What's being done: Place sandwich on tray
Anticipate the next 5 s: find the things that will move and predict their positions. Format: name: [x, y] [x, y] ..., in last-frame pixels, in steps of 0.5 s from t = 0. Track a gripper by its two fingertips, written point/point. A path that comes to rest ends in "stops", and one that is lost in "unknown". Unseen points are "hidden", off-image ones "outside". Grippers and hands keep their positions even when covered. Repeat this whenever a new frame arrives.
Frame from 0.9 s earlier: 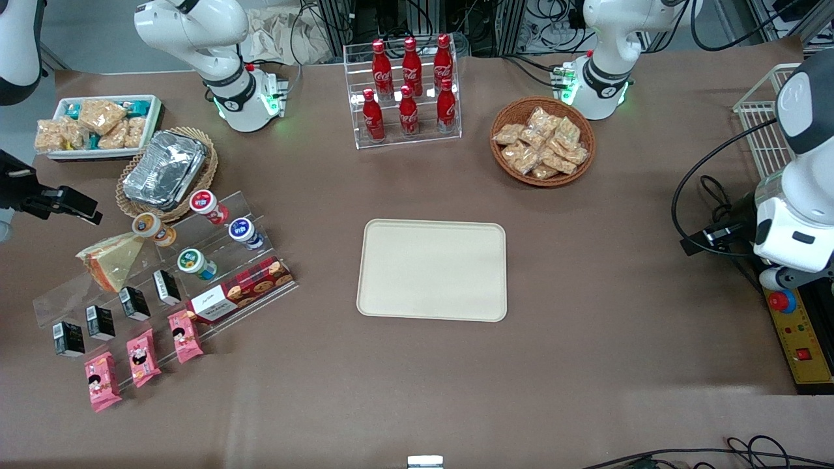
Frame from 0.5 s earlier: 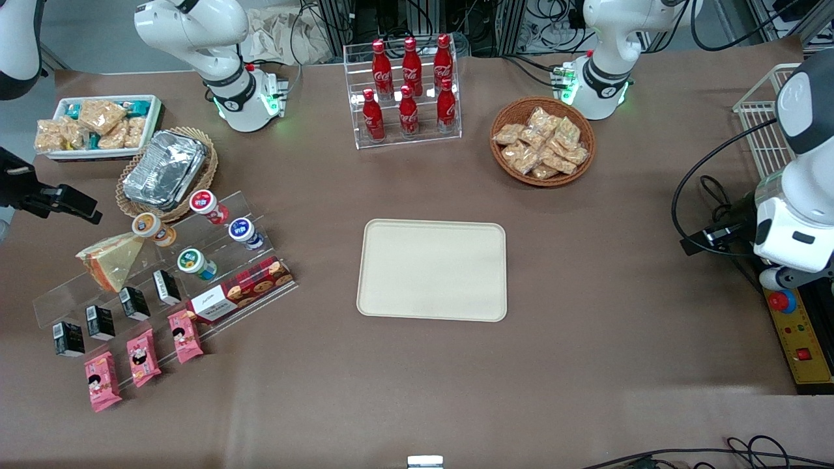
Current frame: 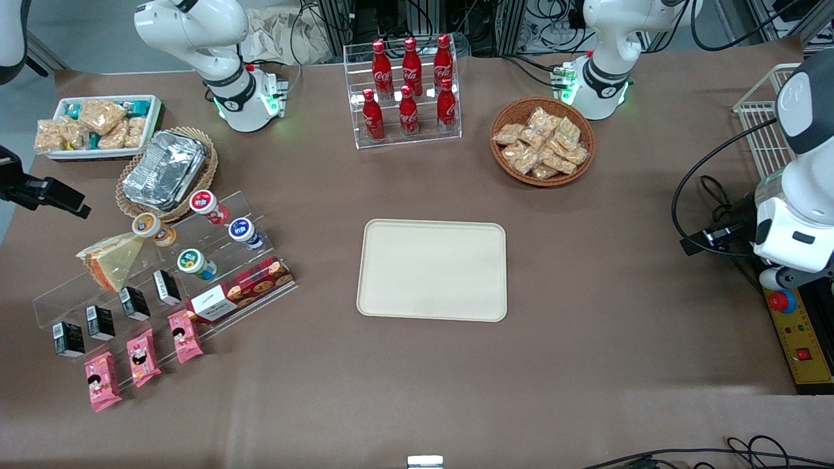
triangular sandwich: [112, 259] [112, 259] [112, 259] [112, 259] [112, 259] [112, 259] [113, 260] [107, 261] [86, 261] [138, 261] [280, 245]
gripper: [40, 206]/[86, 214] [14, 202]/[58, 212] [46, 222]/[88, 227] [72, 231]/[110, 233] [76, 236]/[114, 238] [85, 246]/[122, 248] [100, 251]/[124, 254] [105, 254]/[114, 255] [56, 246]/[64, 247] [111, 258]/[120, 255] [266, 233]/[272, 227]

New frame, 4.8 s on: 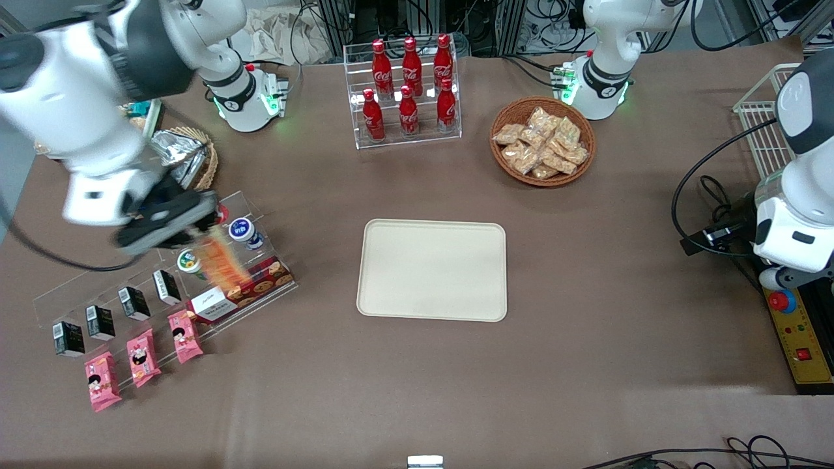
triangular sandwich: [222, 261] [357, 225] [399, 237] [425, 257] [434, 275] [433, 284] stops
gripper: [200, 249]/[207, 244] [344, 216]/[348, 210] [423, 238]/[425, 232] [436, 260]/[435, 255] [436, 275]/[435, 270] [433, 285]/[432, 280] [430, 291]/[430, 283] [431, 301]/[432, 276] [431, 291]/[432, 257] [375, 276]/[385, 236] [266, 250]/[305, 219]

